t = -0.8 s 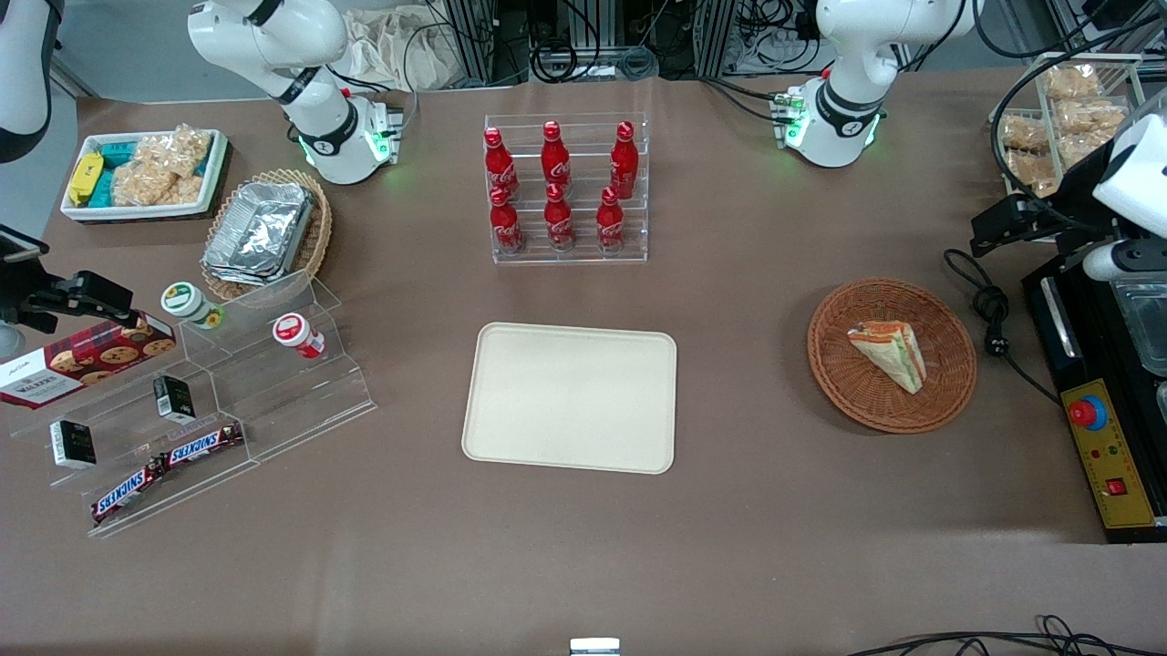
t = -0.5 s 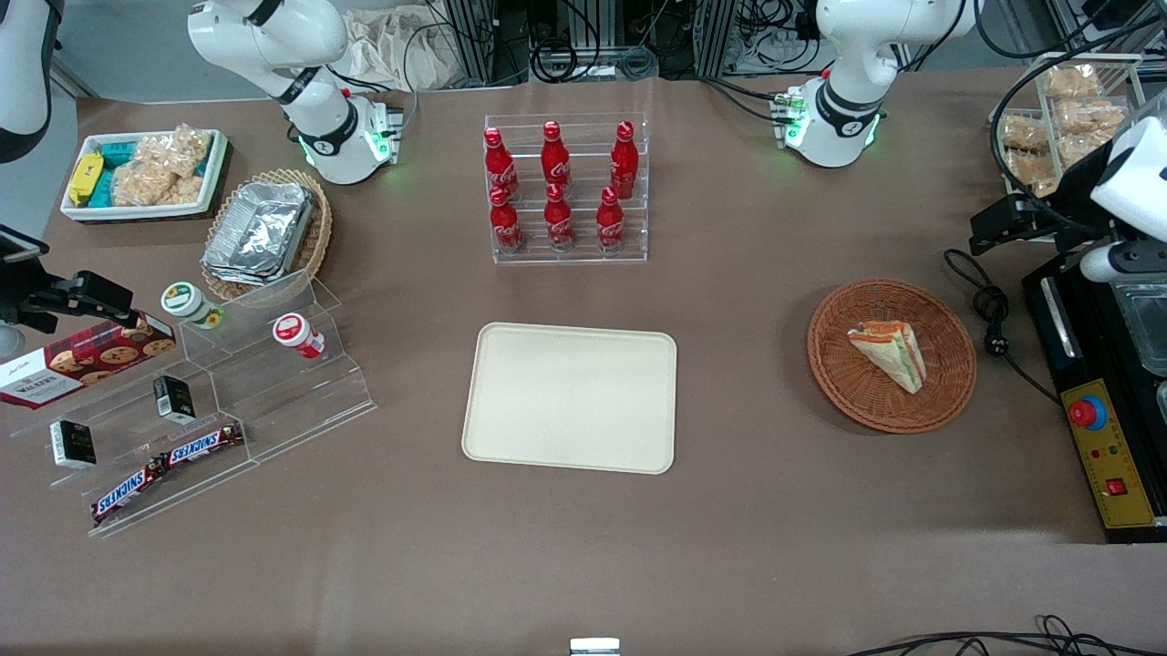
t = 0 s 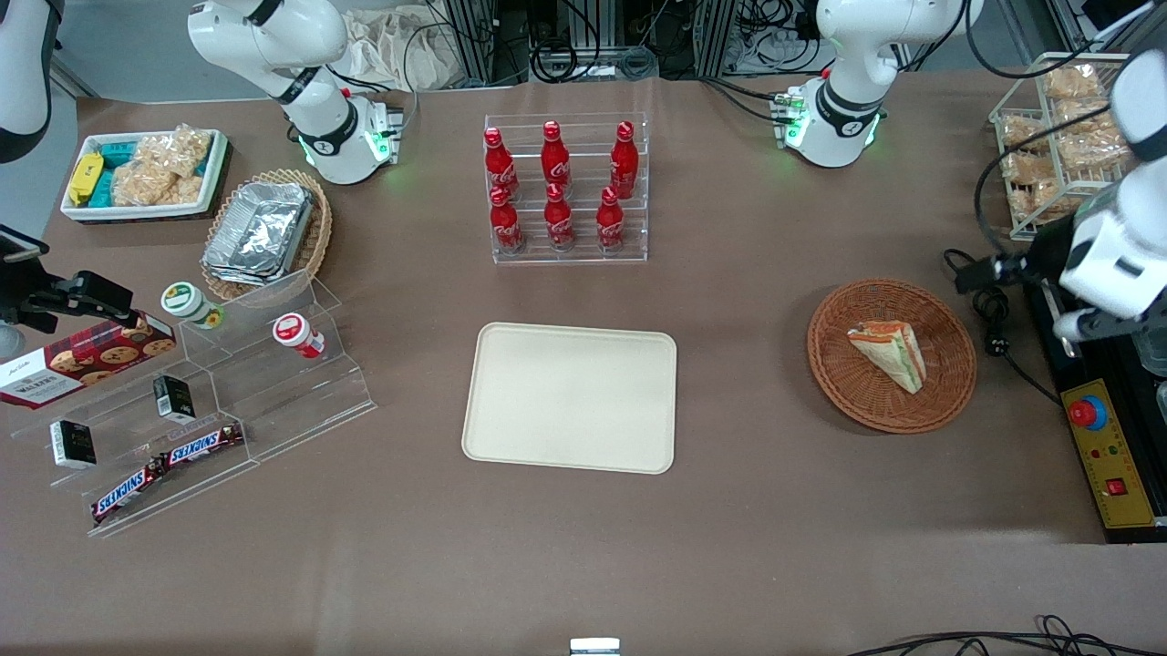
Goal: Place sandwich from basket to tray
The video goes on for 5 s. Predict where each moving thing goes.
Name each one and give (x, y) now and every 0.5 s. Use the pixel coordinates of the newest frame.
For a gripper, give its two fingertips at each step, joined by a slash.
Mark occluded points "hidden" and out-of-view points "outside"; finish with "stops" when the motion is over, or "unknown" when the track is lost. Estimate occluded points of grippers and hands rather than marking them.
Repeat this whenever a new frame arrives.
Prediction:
wrapped triangular sandwich: (890, 352) (890, 352) (890, 352) (890, 352) (898, 344) (757, 332) (675, 370) (644, 394) stops
right gripper: (955, 288)/(961, 272) (918, 323)/(923, 308) (888, 353)/(898, 337) (879, 363)/(894, 347) (887, 348)/(900, 335) (746, 331)/(769, 330) (664, 370)/(688, 370) (632, 397)/(657, 397) (655, 395)/(677, 396) (761, 360)/(775, 352) (839, 333)/(848, 317)

